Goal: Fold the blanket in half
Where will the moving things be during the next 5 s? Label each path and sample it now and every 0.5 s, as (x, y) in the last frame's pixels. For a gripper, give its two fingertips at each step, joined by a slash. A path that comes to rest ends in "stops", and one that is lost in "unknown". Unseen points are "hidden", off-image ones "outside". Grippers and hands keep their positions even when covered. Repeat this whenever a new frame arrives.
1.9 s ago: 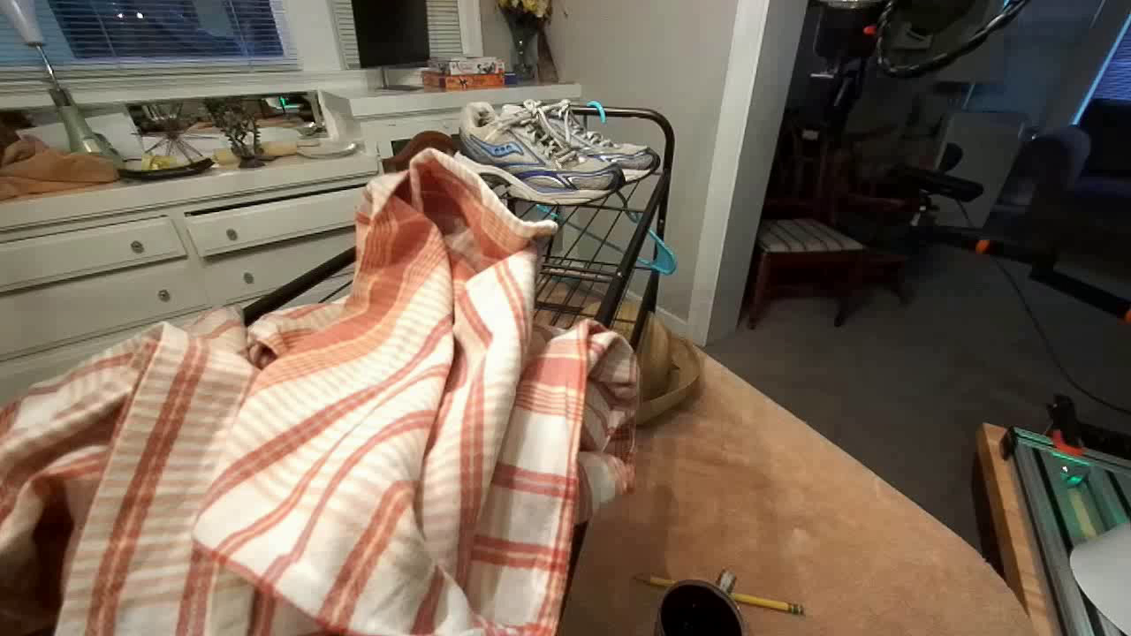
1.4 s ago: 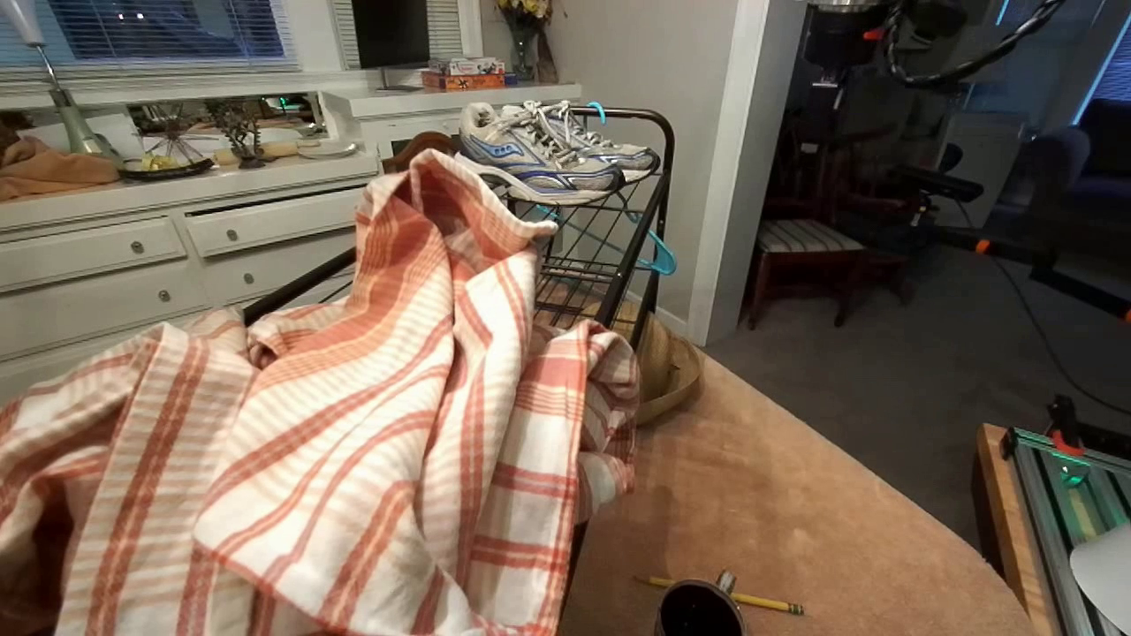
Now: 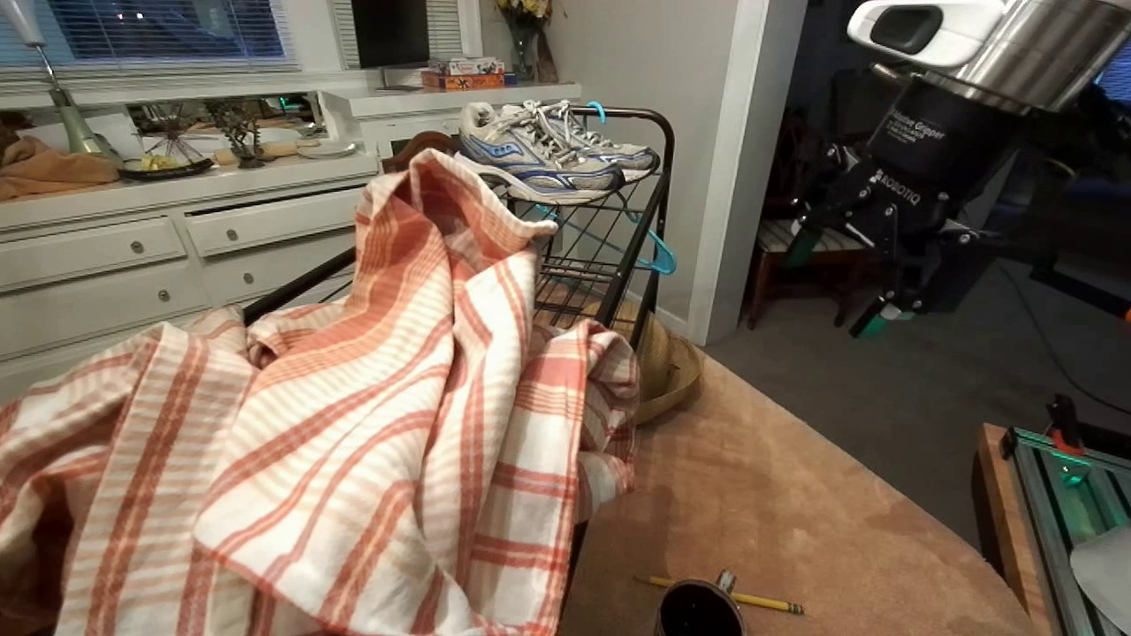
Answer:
gripper: (789, 266)/(854, 332) (785, 276)/(852, 342) (739, 344)/(812, 430) (669, 368)/(722, 461) (638, 373)/(680, 461) (615, 392)/(655, 490) (591, 381)/(613, 470) (577, 415)/(595, 506) (569, 453)/(575, 486) (580, 465)/(581, 469) (668, 390)/(670, 394)

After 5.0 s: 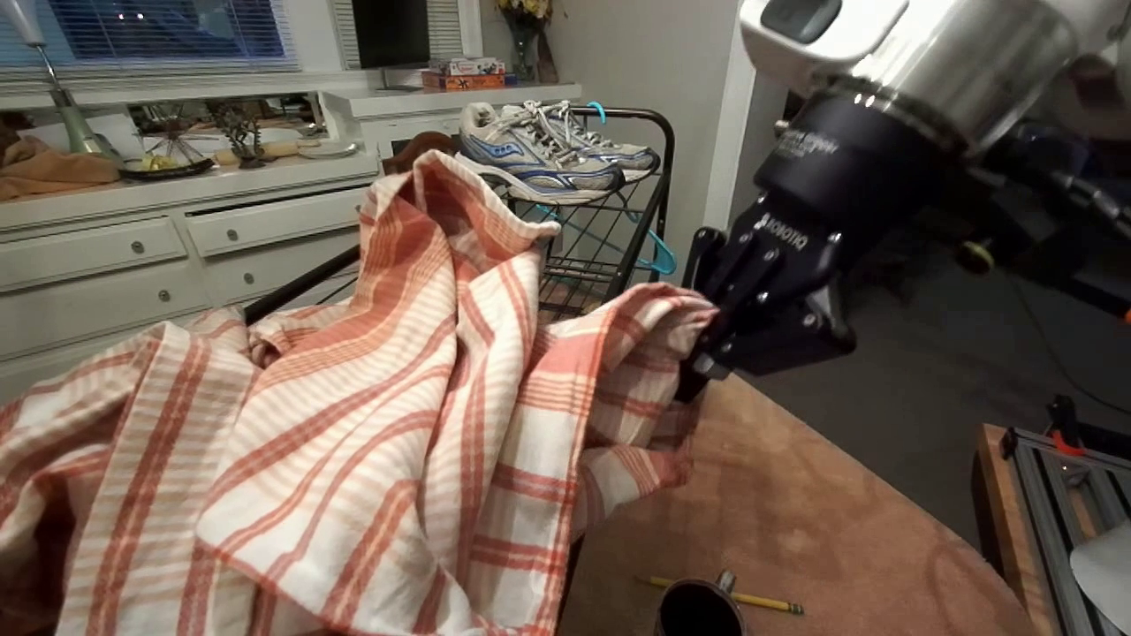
red and white plaid blanket: (348, 436) (373, 388) (341, 327) (325, 294) (332, 273) (423, 284) (481, 302) (446, 339) (293, 306) (247, 322) (275, 379)
gripper: (668, 390)/(670, 394) (694, 205)/(698, 208) (601, 12)/(605, 13) outside outside outside outside outside (255, 27)/(251, 29) (114, 118)/(110, 121) (149, 278)/(146, 282)

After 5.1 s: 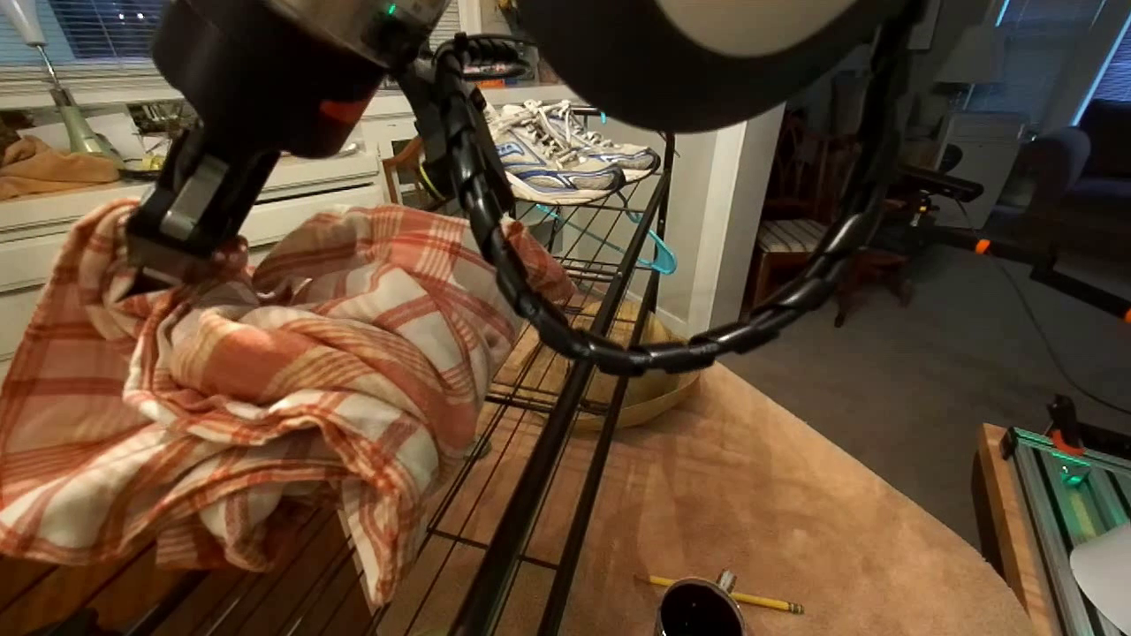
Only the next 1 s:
gripper: (160, 290)/(157, 295) (148, 190)/(115, 232) outside

